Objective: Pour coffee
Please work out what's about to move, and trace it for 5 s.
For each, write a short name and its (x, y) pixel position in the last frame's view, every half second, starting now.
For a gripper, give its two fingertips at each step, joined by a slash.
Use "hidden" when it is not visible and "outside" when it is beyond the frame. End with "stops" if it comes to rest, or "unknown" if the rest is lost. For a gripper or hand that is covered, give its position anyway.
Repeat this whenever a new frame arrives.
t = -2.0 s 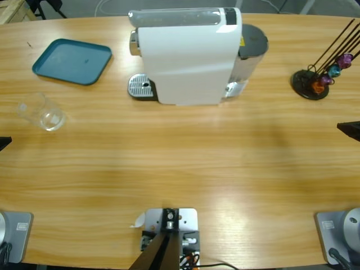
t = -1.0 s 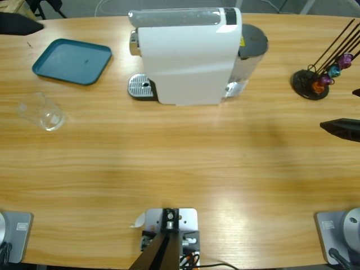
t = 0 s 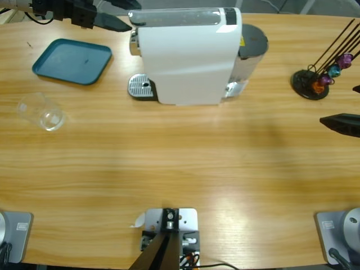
silver coffee machine lever: (174, 17) (183, 14) (217, 3) stops
robot's left gripper: (120, 7)/(120, 7) (120, 5)/(120, 5) outside outside/(90, 35) (11, 59)/(44, 92) (12, 54)/(45, 86) (16, 56)/(49, 87) (18, 57)/(50, 87) (18, 57)/(50, 87) (19, 58)/(52, 87) (20, 58)/(53, 87)
robot's right gripper: (342, 122)/outside (341, 122)/outside (351, 104)/outside outside (351, 68)/outside (349, 67)/(357, 69) (340, 66)/outside (337, 67)/outside (341, 68)/outside (348, 69)/(355, 70) (353, 69)/(353, 69)

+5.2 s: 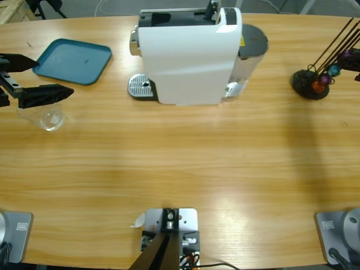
purple coffee capsule: (346, 57) (353, 40) (338, 22) (152, 9) (133, 6) (150, 3) (159, 5) (157, 9) (156, 12) (158, 15) hidden
robot's left gripper: (20, 58)/(53, 87) (21, 61)/(54, 90) (19, 67)/(51, 97) outside/(28, 102) outside/(27, 103) outside/(27, 104) outside/(29, 108) outside/(30, 111) stops
robot's right gripper: (355, 63)/(355, 63) outside (346, 35)/(346, 35) (166, 7)/(166, 7) outside outside (175, 2)/(175, 2) (170, 6)/(170, 6) (165, 18)/(172, 3) (162, 26)/outside (169, 13)/(169, 13)

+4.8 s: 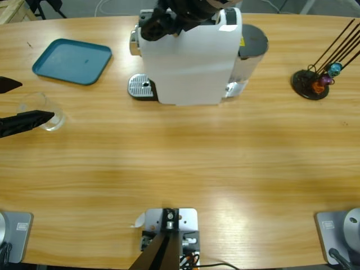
silver coffee machine lever: (217, 3) hidden (216, 3) (204, 3) (180, 7) (172, 11) (173, 14) (174, 16) stops
robot's left gripper: (1, 81)/(31, 113) outside/(25, 114) outside/(21, 116) outside/(18, 118) outside/(13, 121) outside/(13, 121) outside/(13, 121) outside/(13, 121) outside outside/(21, 103) (1, 111)/(37, 107)
robot's right gripper: (159, 14)/(159, 14) (253, 6)/(253, 6) outside outside outside (146, 7)/(146, 7) (150, 15)/(150, 15) (122, 34)/(172, 21) outside (279, 47)/(327, 18) (279, 50)/(326, 23)

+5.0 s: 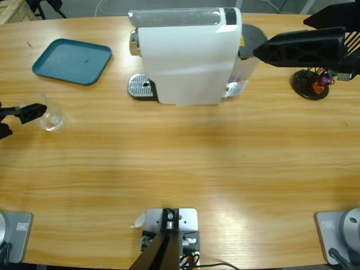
clear glass cup: (41, 112) (39, 111) (40, 110) (46, 104) (83, 78) (104, 68) (125, 70) (133, 72) stops
robot's left gripper: (1, 111)/(37, 107) (15, 107)/(40, 104) (33, 108)/(37, 108) (33, 107)/(33, 107) (71, 71)/(71, 71) (101, 59)/(101, 59) (124, 59)/(124, 59) (131, 61)/(131, 61) (131, 49)/(138, 80) (107, 37)/(116, 69) (34, 44)/(53, 78)
robot's right gripper: (279, 50)/(326, 23) (267, 61)/(314, 32) (257, 54)/(305, 29) (257, 54)/(305, 29) (310, 62)/(353, 31) outside outside outside outside outside outside

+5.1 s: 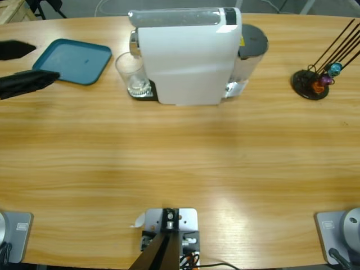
robot's left gripper: (11, 42)/(32, 72) (31, 58)/(52, 83) (39, 57)/(60, 82) (42, 56)/(62, 81) (44, 55)/(64, 79) (44, 54)/(64, 78) (44, 55)/(64, 79) (44, 55)/(64, 79) (44, 56)/(64, 80) (45, 56)/(65, 81) (42, 58)/(61, 84)
robot's right gripper: outside outside outside outside outside (220, 6)/outside outside outside outside outside outside

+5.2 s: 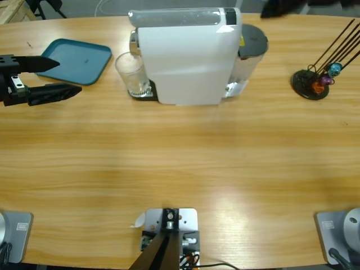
robot's left gripper: (41, 58)/(60, 85) (39, 57)/(58, 84) (39, 57)/(58, 86) (39, 59)/(58, 89) (39, 59)/(58, 89) (42, 62)/(60, 93) (42, 63)/(61, 94) (43, 65)/(61, 97) (43, 65)/(61, 97) (48, 71)/(64, 105) (50, 70)/(67, 107)
robot's right gripper: (281, 13)/(327, 2) (287, 88)/(320, 66) (298, 109)/(327, 80) (297, 113)/(325, 82) (296, 113)/(324, 82) (296, 109)/(324, 78) (296, 109)/(324, 78) (292, 105)/(321, 75) (290, 105)/(319, 75) (291, 117)/(318, 86) (292, 120)/(318, 89)

